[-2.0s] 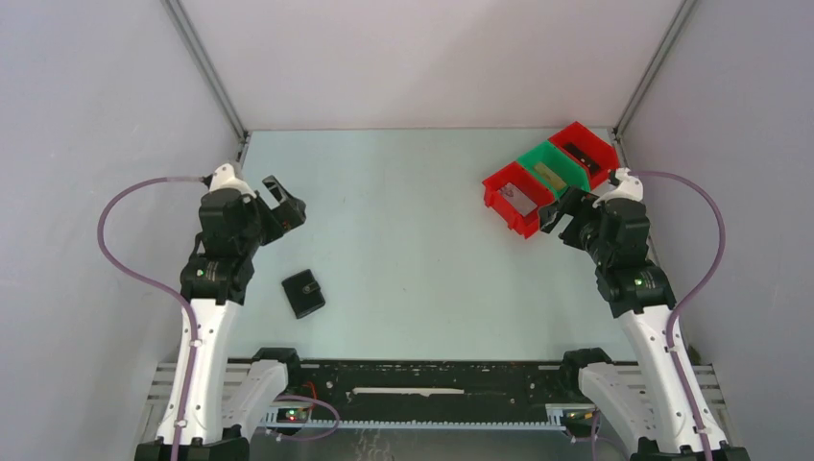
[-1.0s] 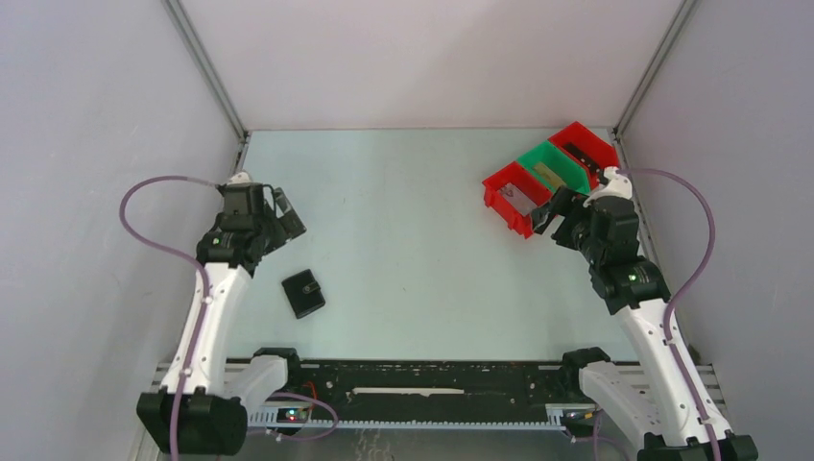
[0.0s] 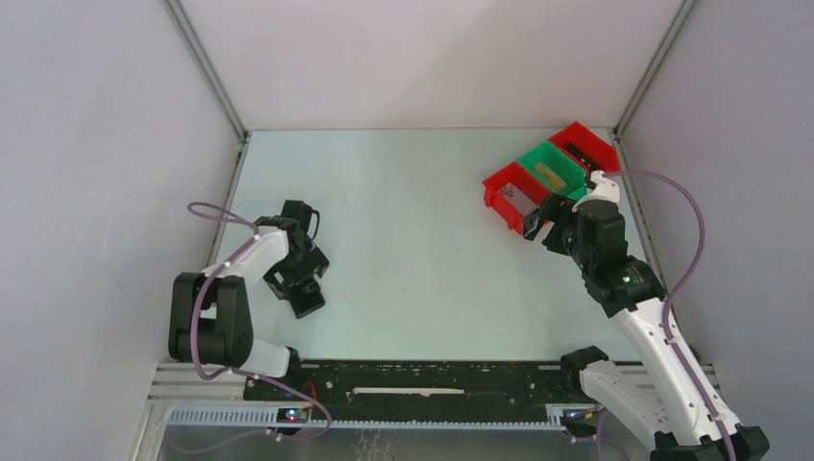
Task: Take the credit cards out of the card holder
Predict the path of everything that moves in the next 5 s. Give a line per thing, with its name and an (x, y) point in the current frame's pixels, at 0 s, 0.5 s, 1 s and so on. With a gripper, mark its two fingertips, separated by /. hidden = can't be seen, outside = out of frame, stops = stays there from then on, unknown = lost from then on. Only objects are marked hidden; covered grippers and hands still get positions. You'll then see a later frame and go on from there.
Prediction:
black card holder: (303, 293) (305, 293) (332, 290) (406, 285) (431, 290) (431, 290) (432, 289) (434, 285) (435, 283) (434, 285) (431, 290)
robot's left gripper: (287, 297)/(316, 277) (291, 300)/(319, 280) (313, 294)/(342, 282) (401, 286)/(431, 286) (391, 259)/(423, 253) (345, 271)/(376, 259) (348, 272)/(379, 261) (351, 276)/(382, 264) (354, 278)/(384, 267) stops
robot's right gripper: (525, 220)/(557, 229) (524, 220)/(557, 230) (523, 217)/(554, 227) (533, 222)/(564, 233) (482, 249)/(511, 254) (423, 289)/(441, 285) (430, 290)/(440, 287) (432, 283)/(444, 281) (438, 273)/(451, 270) (438, 276)/(452, 274) (433, 282)/(452, 278)

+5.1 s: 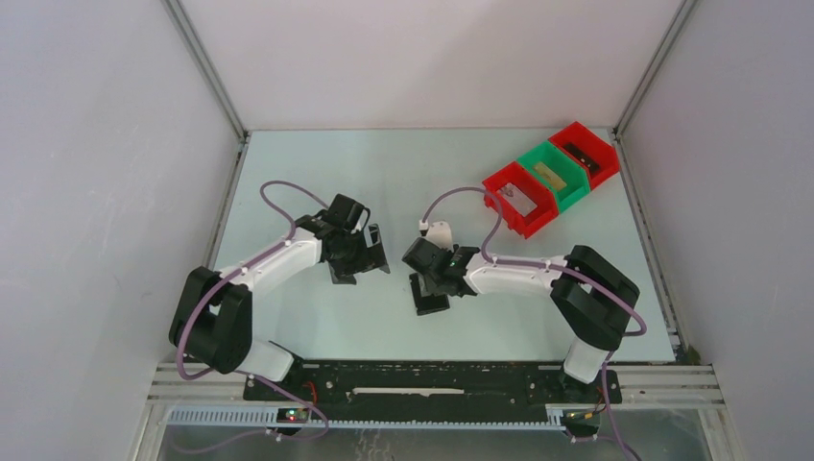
robot's left gripper: (357, 281)/(387, 270) (357, 281)/(388, 271) (359, 281)/(390, 270) (362, 283)/(392, 273) (364, 283)/(395, 275) (349, 271)/(381, 263) (360, 274)/(392, 268) (362, 276)/(395, 270) (380, 274)/(412, 269) (406, 285)/(436, 282) (416, 287)/(446, 282)
robot's right gripper: (430, 285)/(450, 281) (425, 289)/(444, 285) (427, 293)/(442, 289) (434, 290)/(434, 290) (439, 273)/(439, 273) (431, 270)/(431, 270) (481, 297)/(481, 297) (493, 292)/(505, 296) (458, 280)/(464, 282) (474, 300)/(476, 301) (472, 300)/(473, 300)

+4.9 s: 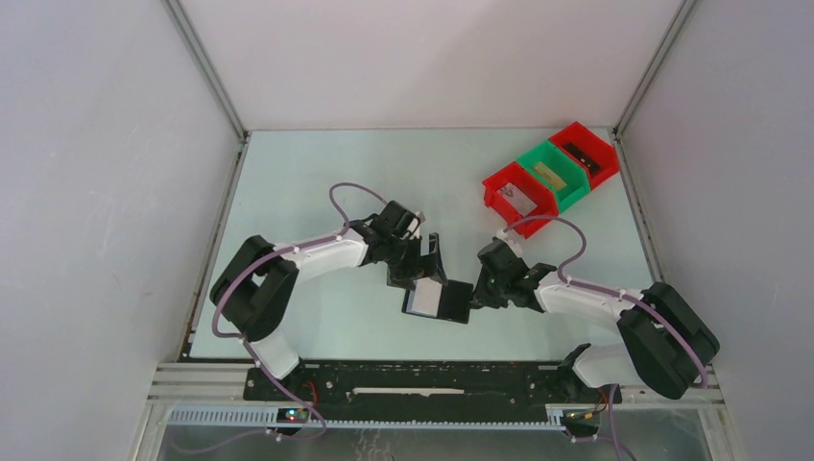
white card with black stripe: (427, 297) (429, 296) (432, 297) (444, 294) (448, 298) (449, 298) (448, 298) stops
robot's left gripper: (416, 287)/(446, 282) (410, 287)/(441, 283) (415, 291)/(445, 286) (435, 286)/(461, 278) (453, 289)/(477, 279) (431, 279)/(456, 270) (429, 283)/(454, 275) (429, 287)/(454, 278) (426, 292)/(448, 285) (428, 296)/(439, 292) (434, 295)/(434, 295)
robot's right gripper: (472, 300)/(474, 300) (470, 298)/(471, 299) (469, 298)/(470, 298) (469, 298)/(470, 298) (470, 298)/(473, 299) (476, 292)/(479, 294) (459, 298)/(461, 299) (455, 300)/(457, 301) (450, 296)/(452, 297) stops

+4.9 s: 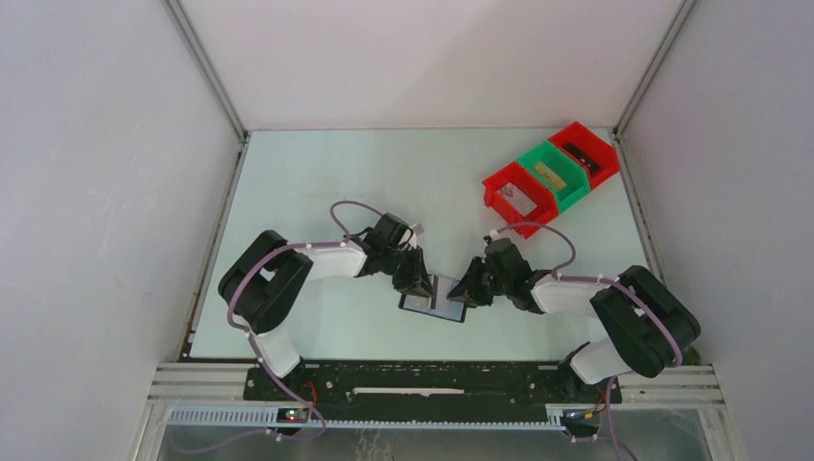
white card with black stripe: (444, 294) (440, 293) (423, 287) (418, 258) (433, 245) (441, 239) (453, 216) hidden hidden hidden hidden
robot's left gripper: (433, 295)/(435, 295) (431, 292)/(431, 292) (415, 286)/(415, 286) (411, 259)/(411, 259) (426, 245)/(426, 245) (429, 244)/(429, 244) (413, 249)/(427, 246) (385, 235)/(409, 232) stops
robot's right gripper: (450, 295)/(451, 296) (450, 295)/(451, 296) (450, 295)/(451, 295) (455, 273)/(468, 281) (444, 250)/(450, 257) (444, 243)/(444, 243) (471, 206)/(471, 206) (511, 189)/(511, 189) (526, 181)/(526, 181) (524, 187)/(524, 187) (517, 195)/(522, 191)

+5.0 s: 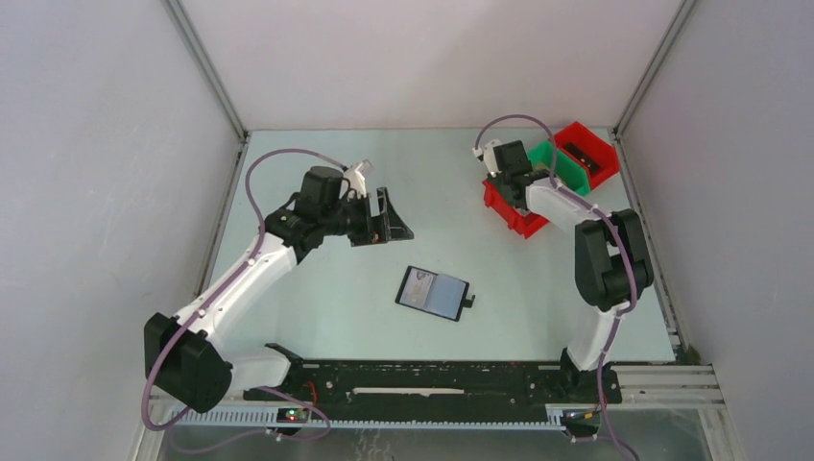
robot's left gripper: (388, 238)/(412, 234) (390, 252)/(415, 247) (390, 274)/(411, 269) (401, 281)/(413, 277) (408, 286)/(414, 284) (411, 288)/(411, 288) (414, 289)/(414, 289) (416, 291)/(416, 291) (418, 293)/(418, 293) (420, 295)/(420, 295) (422, 299)/(422, 299)
robot's right gripper: (516, 195)/(521, 192) (510, 187)/(516, 186) (442, 288)/(446, 289) (426, 290)/(428, 292) (431, 293)/(433, 294) (433, 291)/(435, 293) (435, 292)/(436, 292) (437, 287)/(439, 289) stops

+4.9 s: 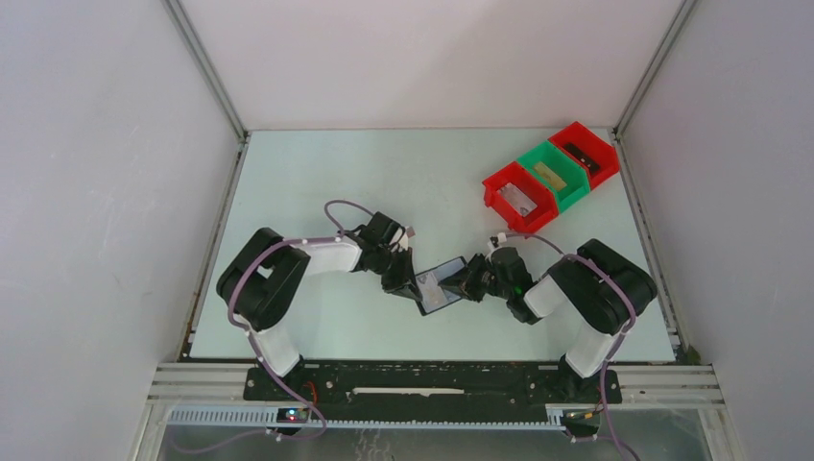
silver printed card: (430, 292) (430, 293) (431, 292) (430, 292) (430, 292) (433, 290) (436, 288) (437, 287) (439, 287) (443, 288) (447, 290)
robot's right gripper: (439, 283)/(440, 284) (438, 283)/(438, 283) (439, 286)/(440, 287) (438, 287)/(438, 287) (438, 287)/(438, 287) (444, 292)/(444, 292) (446, 296)/(449, 297) (448, 289)/(451, 292) (450, 291)/(450, 291) (455, 291)/(455, 291) (461, 293)/(461, 293)

